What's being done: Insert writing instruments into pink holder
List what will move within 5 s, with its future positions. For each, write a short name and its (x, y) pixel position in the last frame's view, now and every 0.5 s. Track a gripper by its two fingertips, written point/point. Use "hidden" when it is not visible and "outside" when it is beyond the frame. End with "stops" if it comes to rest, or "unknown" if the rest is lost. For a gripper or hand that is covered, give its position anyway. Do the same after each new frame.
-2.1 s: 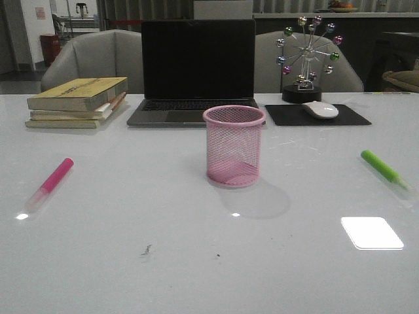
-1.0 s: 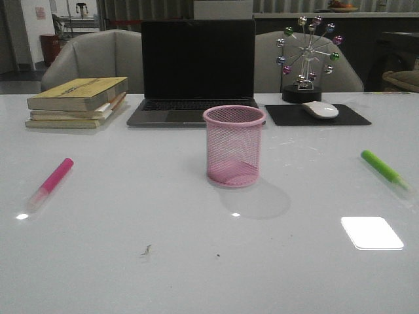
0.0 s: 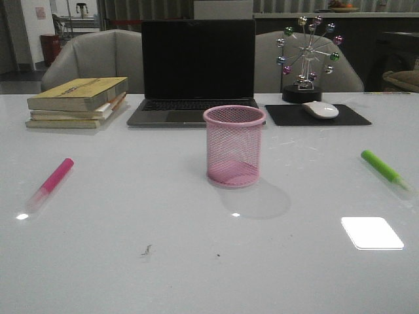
robot's right gripper: outside outside outside outside outside outside outside (403, 105)/outside (388, 154)/(418, 156) (383, 165)/(412, 167) (385, 167)/(406, 169)

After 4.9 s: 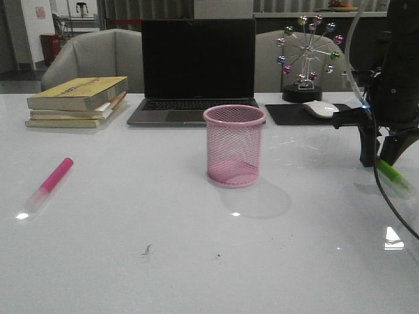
green highlighter pen: (395, 177) (394, 177) (352, 83) (305, 42) (250, 78) (243, 107) (232, 128) (231, 131) (230, 134) stops
robot's right gripper: (385, 167)/(406, 169) (383, 164)/(404, 166) (359, 56)/(379, 57) outside (253, 20)/(271, 24) (244, 53)/(261, 55) (243, 51)/(264, 54) outside outside outside outside

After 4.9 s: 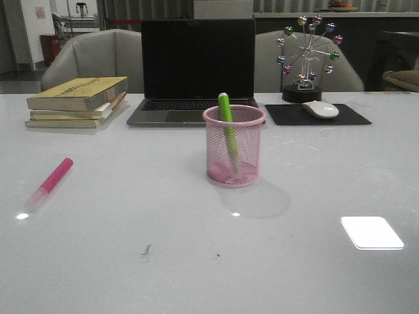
pink highlighter pen: (50, 184) (50, 184) (50, 184) (50, 184) (48, 185) (38, 187) (27, 189) (71, 108) (156, 35) (218, 62) (246, 109)
robot's left gripper: outside outside/(28, 24) (50, 117)/(79, 111) (48, 161)/(77, 157) (49, 177)/(78, 173) (50, 185)/(63, 184) (49, 185)/(61, 184) (95, 100)/(105, 97) outside outside (271, 65)/(281, 62)

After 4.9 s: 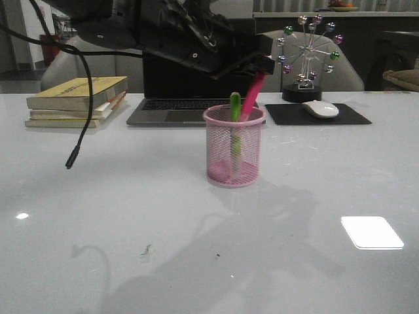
green highlighter pen: (236, 135) (225, 133) stops
pink highlighter pen: (249, 103) (235, 133) stops
robot's left gripper: (268, 68)/(278, 65) (270, 62)/(291, 57) outside outside outside outside outside outside outside outside outside

